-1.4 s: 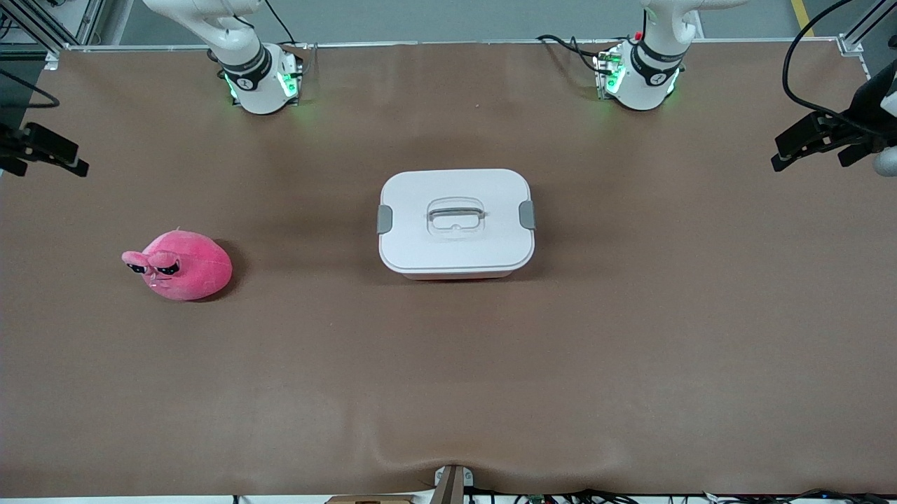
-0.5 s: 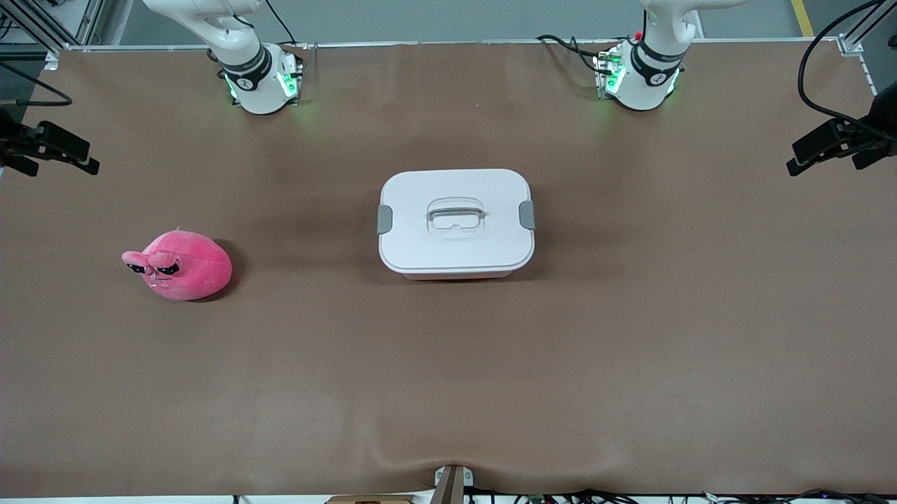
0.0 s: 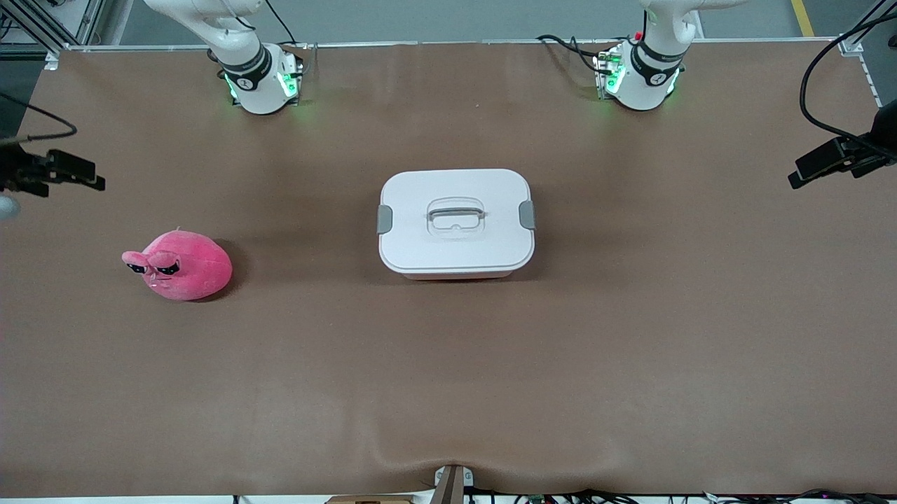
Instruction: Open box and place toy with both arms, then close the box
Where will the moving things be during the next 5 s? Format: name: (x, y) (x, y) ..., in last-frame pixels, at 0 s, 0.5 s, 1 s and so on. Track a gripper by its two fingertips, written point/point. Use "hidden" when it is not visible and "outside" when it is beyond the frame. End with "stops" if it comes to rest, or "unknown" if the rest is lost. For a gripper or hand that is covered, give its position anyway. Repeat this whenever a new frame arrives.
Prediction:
pink plush toy: (182, 266) (182, 266) (182, 266) (182, 266) (182, 266) (182, 266) (183, 266) (188, 266) (207, 278) (227, 301) (231, 313)
robot's left gripper: (794, 183)/(851, 173) (769, 193)/(814, 169) (721, 204)/(754, 168) (656, 213)/(679, 169) (616, 228)/(627, 179) (555, 241)/(561, 193) (513, 238)/(513, 192) (487, 235)/(485, 191) (470, 228)/(467, 186) (459, 231)/(457, 191) (456, 233)/(454, 201)
robot's right gripper: (49, 191)/(101, 185) (64, 220)/(113, 201) (85, 245)/(131, 217) (136, 276)/(173, 243) (135, 278)/(165, 242) (139, 274)/(167, 240) (153, 274)/(178, 241) (166, 263)/(177, 248) (178, 272)/(181, 266) (203, 295)/(205, 288) (207, 302)/(207, 296)

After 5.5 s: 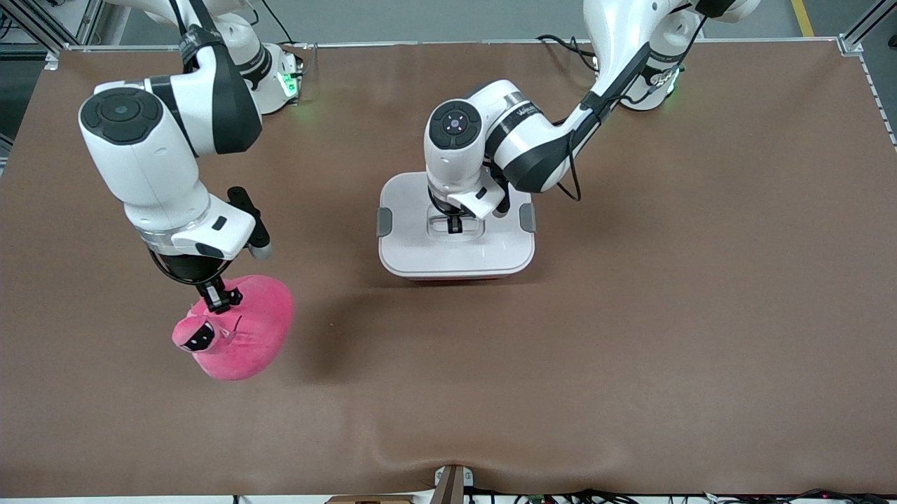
pink plush toy: (238, 328) (258, 330) (275, 321) (299, 297) (328, 272) (347, 244) (368, 221) (387, 200) (391, 199) (401, 202) (448, 223)
white box lid with handle: (455, 224) (456, 224) (457, 218) (469, 223) (502, 230) (541, 230) (580, 230) (619, 232) (647, 233) (663, 235) (666, 235)
robot's left gripper: (453, 219)/(453, 215) (452, 217)/(452, 214) (453, 208)/(452, 205) (465, 213)/(464, 210) (497, 219)/(496, 216) (535, 218)/(534, 215) (571, 218)/(570, 215) (617, 222)/(616, 219) (651, 222)/(651, 219) (670, 227)/(669, 224) (670, 226)/(669, 223)
robot's right gripper: (221, 311)/(218, 306) (240, 312)/(235, 307) (257, 305)/(252, 301) (290, 279)/(285, 276) (323, 251)/(317, 248) (348, 217)/(342, 213) (369, 192)/(364, 189) (391, 174)/(385, 170) (396, 173)/(391, 170) (412, 181)/(381, 161) (416, 184)/(377, 157)

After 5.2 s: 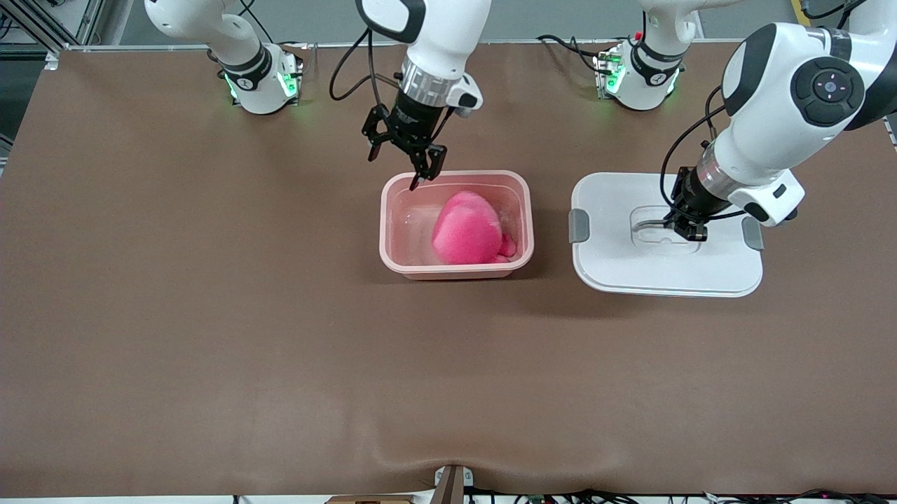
white box lid with handle: (666, 235) (665, 235) (643, 229) (620, 224) (584, 223) (545, 226) (509, 231) (481, 236) (459, 236) (452, 228) (457, 225)
robot's left gripper: (670, 226)/(669, 223) (669, 226)/(669, 223) (662, 223)/(662, 220) (624, 214)/(624, 211) (589, 214)/(589, 211) (544, 216)/(544, 213) (508, 222)/(507, 219) (475, 226)/(475, 223) (456, 224)/(455, 222) (449, 218)/(449, 215) (453, 216)/(453, 213)
robot's right gripper: (410, 188)/(373, 161) (335, 235)/(313, 195) (252, 261)/(255, 213) (241, 233)/(262, 186) (132, 227)/(172, 189) (113, 200)/(165, 177) (97, 180)/(152, 173) (61, 170)/(118, 169) stops

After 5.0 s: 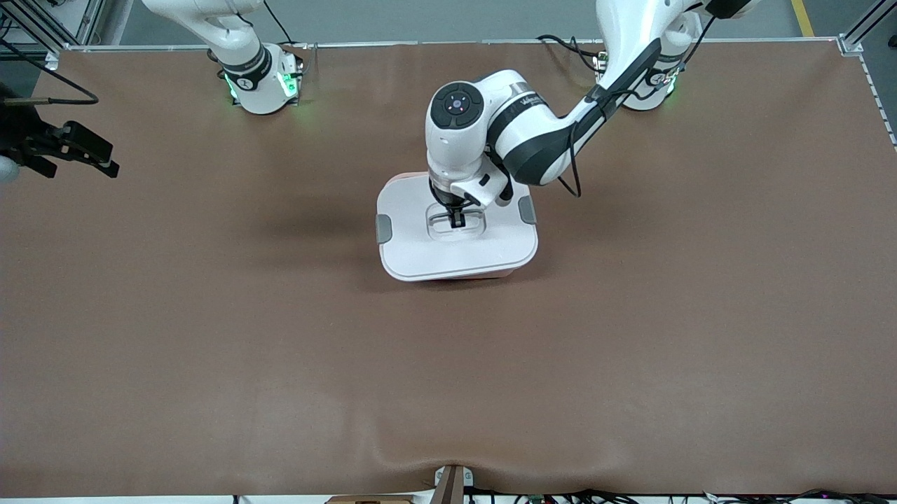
robot's left gripper: (453, 216)/(453, 213) (453, 214)/(452, 211) (448, 207)/(448, 205) (454, 212)/(454, 209) (455, 213)/(455, 211) (455, 214)/(455, 211) (455, 217)/(454, 214) (454, 219)/(453, 217) (462, 237)/(458, 219) (498, 241)/(490, 199) (556, 239)/(558, 193)
robot's right gripper: (56, 172)/(114, 172) (51, 181)/(110, 181) (49, 184)/(107, 187) (34, 182)/(92, 182) (26, 181)/(85, 182) (26, 182)/(85, 182) (30, 186)/(89, 185) (8, 185)/(67, 182) (33, 195)/(90, 189) (36, 197)/(93, 192) (42, 201)/(98, 196)

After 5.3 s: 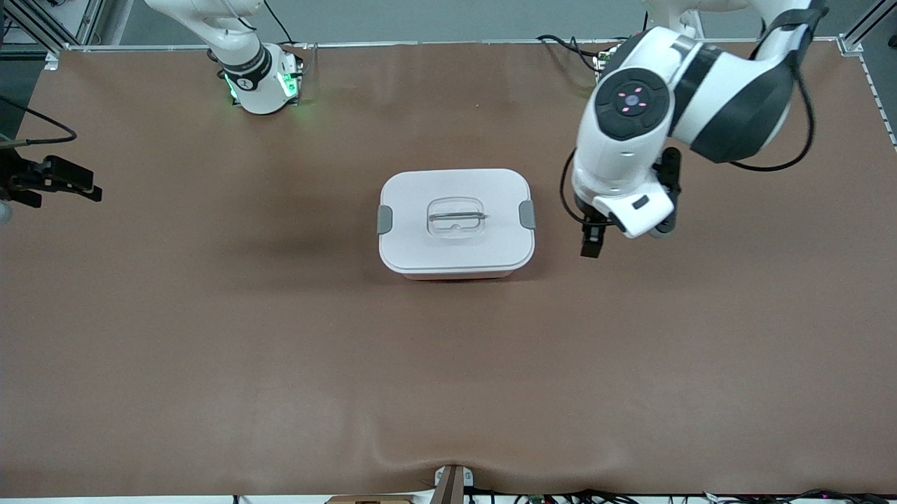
robot's left gripper: (587, 246)/(593, 198) (652, 257)/(669, 210) (702, 268)/(728, 224) (748, 271)/(776, 225) (796, 221)/(849, 189) (840, 159)/(895, 140) (835, 122)/outside (816, 128)/(885, 117) (810, 143)/(878, 133) (798, 162)/(863, 154) (793, 164)/(857, 157)
robot's right gripper: (42, 201)/(98, 196) (40, 202)/(96, 197) (34, 202)/(92, 201) (32, 202)/(89, 201) (30, 201)/(87, 201) (21, 201)/(78, 202) (39, 196)/(94, 199) (41, 180)/(97, 183) (41, 179)/(97, 182) (42, 179)/(98, 182) (47, 174)/(102, 176)

